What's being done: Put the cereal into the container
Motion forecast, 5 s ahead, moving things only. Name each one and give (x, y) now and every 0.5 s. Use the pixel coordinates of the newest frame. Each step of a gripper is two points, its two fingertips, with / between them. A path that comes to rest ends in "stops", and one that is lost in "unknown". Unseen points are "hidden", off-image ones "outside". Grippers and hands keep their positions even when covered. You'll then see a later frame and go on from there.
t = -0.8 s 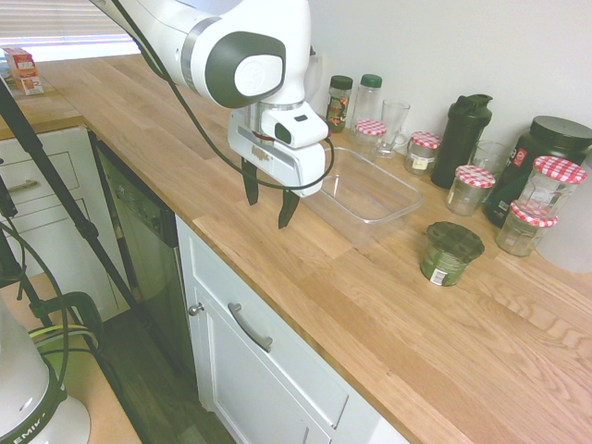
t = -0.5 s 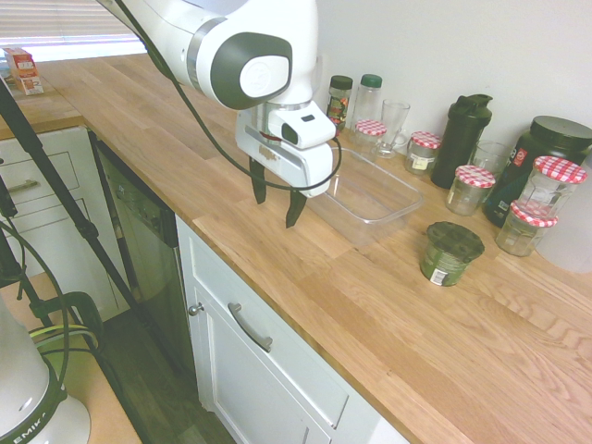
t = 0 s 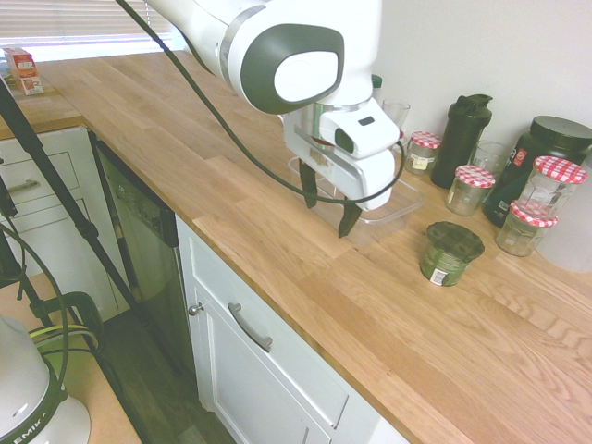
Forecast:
green cereal cup: (450, 253) (450, 253) (450, 253) (450, 253) (453, 253) (457, 253) (459, 245) (457, 192) (383, 149) (363, 152) (362, 172)
gripper: (347, 236)/(317, 208) (417, 263)/(383, 230) (434, 272)/(403, 239) (445, 278)/(416, 246) (455, 276)/(428, 245) (461, 276)/(434, 244) (463, 273)/(439, 245) (460, 206)/(431, 182) (386, 151)/(362, 135) (360, 168)/(339, 154) (365, 187)/(346, 172)

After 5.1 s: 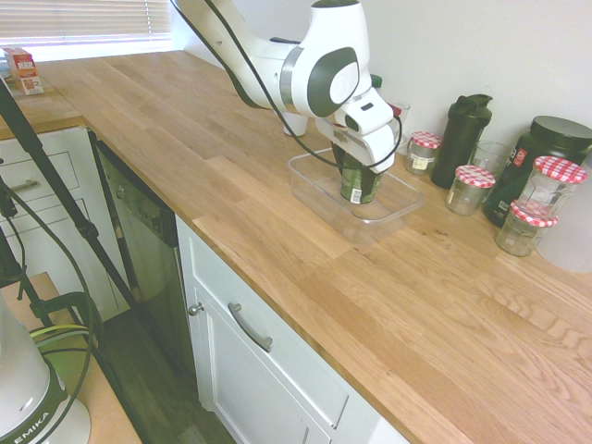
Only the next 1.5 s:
green cereal cup: (362, 178) (360, 183) (364, 188) (367, 191)

